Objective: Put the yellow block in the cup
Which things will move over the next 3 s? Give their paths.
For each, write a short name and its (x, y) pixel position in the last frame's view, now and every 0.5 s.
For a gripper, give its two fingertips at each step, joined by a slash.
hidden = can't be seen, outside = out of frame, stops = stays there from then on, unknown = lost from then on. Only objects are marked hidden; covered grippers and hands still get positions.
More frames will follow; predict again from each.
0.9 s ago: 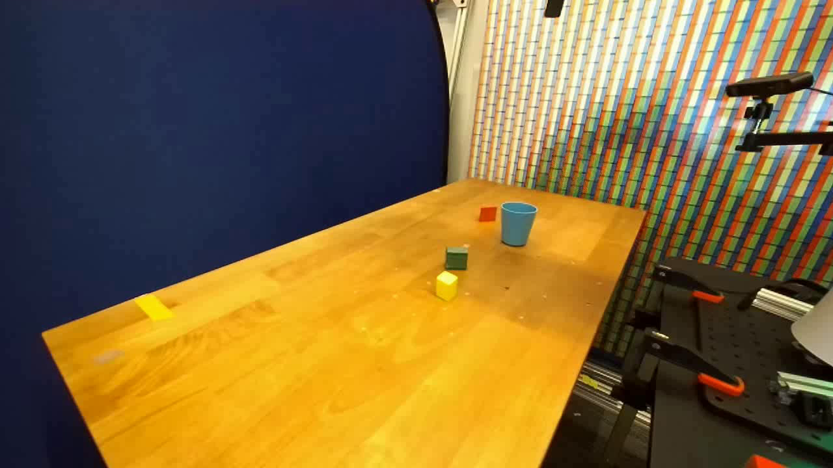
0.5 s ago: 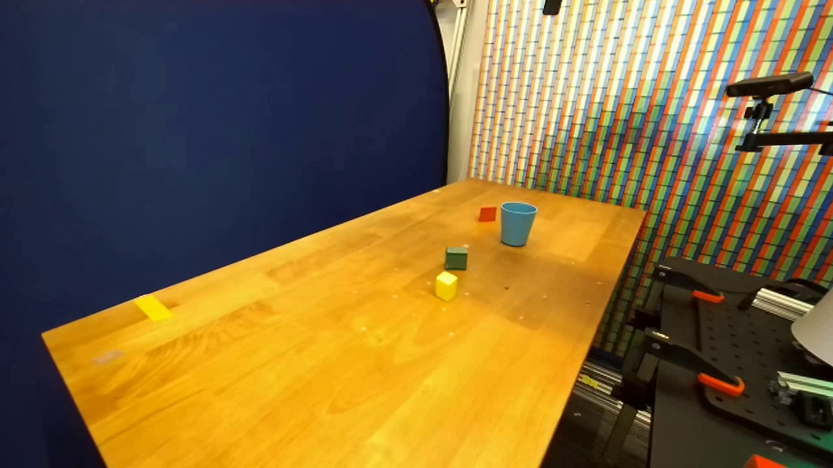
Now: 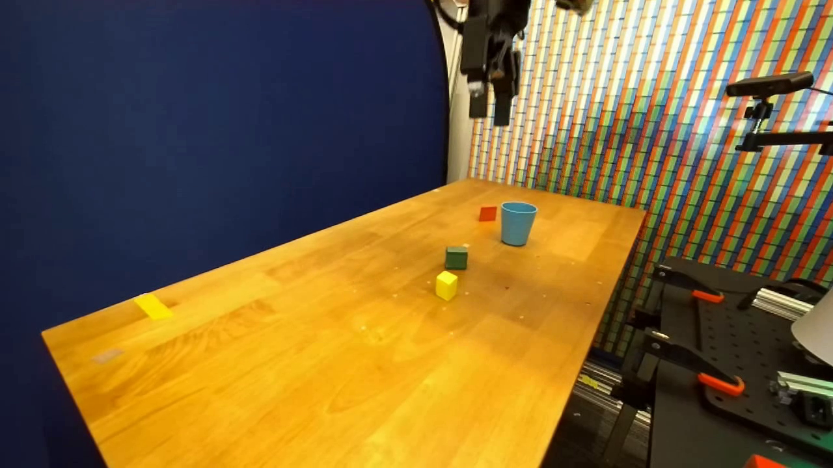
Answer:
yellow block: (446, 286) (446, 286) (446, 286) (446, 286) (443, 281) (450, 242) (473, 191)
gripper: (500, 127)/(479, 121) (469, 248)/(450, 261) (465, 260)/(447, 283) (465, 277)/(452, 296) (452, 284)/(446, 293) (455, 253)/(446, 261) (478, 188)/(467, 194)

